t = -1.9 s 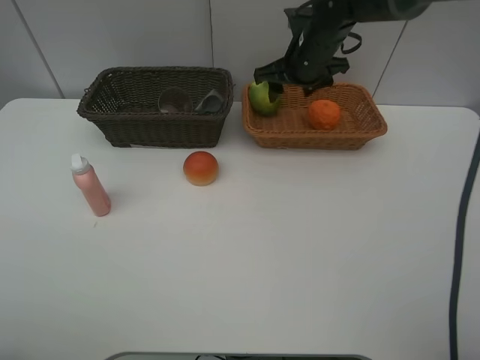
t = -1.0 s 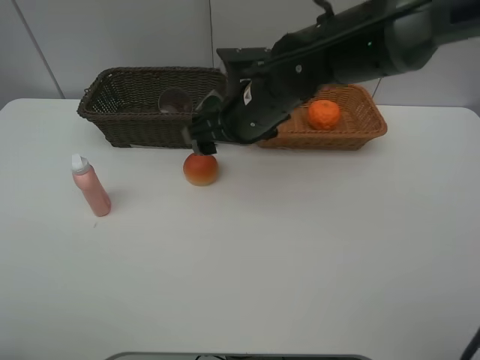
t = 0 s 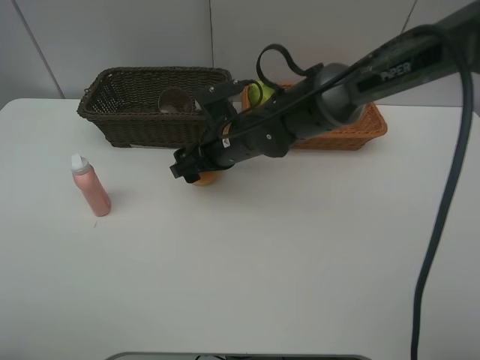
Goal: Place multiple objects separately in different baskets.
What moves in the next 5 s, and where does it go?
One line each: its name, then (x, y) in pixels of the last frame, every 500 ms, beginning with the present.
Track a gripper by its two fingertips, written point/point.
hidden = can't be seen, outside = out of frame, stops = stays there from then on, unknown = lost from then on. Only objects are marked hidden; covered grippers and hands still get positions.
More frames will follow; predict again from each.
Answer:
red-orange peach: (201, 168) (201, 168) (200, 169) (199, 169) (197, 170) (197, 170) (212, 163) (264, 142) (314, 111) (322, 79) (303, 103)
right gripper: (191, 182)/(221, 167) (190, 187)/(219, 170) (190, 192)/(217, 172) (191, 195)/(215, 173) (193, 196)/(213, 173) (196, 196)/(213, 172) (209, 187)/(229, 165) (252, 161)/(283, 144) (296, 123)/(334, 111) (306, 92)/(341, 86) (288, 115)/(320, 108)

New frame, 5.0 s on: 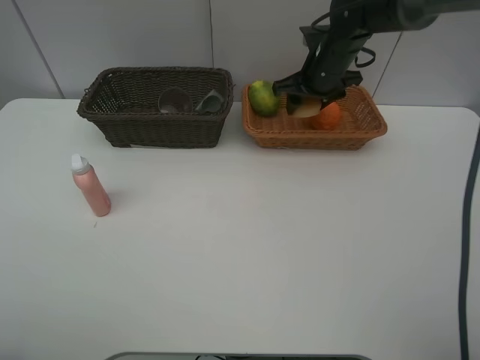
red-orange peach: (305, 102) (294, 112) (292, 116) (289, 121) stops
right gripper: (289, 114)/(322, 107) (280, 123)/(311, 116) (280, 117)/(314, 111) (285, 102)/(322, 97) (350, 101)/(395, 96) outside outside outside outside outside outside

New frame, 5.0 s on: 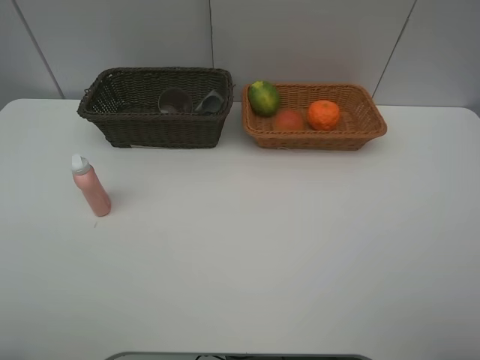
left gripper: outside outside outside outside outside outside (25, 176)/(85, 165) (38, 183)/(97, 172) (58, 190)/(114, 180) (63, 187)/(117, 176) (71, 193)/(114, 184)

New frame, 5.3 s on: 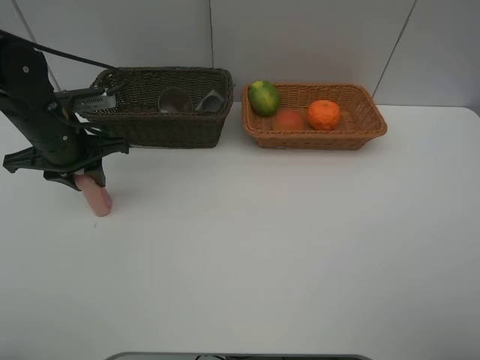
pink bottle with white cap: (92, 187) (92, 187) (87, 170) (85, 91) (97, 44) (116, 71) (125, 90) (118, 91) (119, 94) (126, 100) (126, 100)
left gripper: (80, 191)/(103, 186) (80, 191)/(103, 186) (76, 174)/(100, 170) (71, 92)/(98, 89) (86, 45)/(113, 41) (111, 75)/(131, 69) (122, 96)/(138, 89) (114, 98)/(131, 91) (114, 100)/(133, 92) (105, 103)/(142, 87) outside

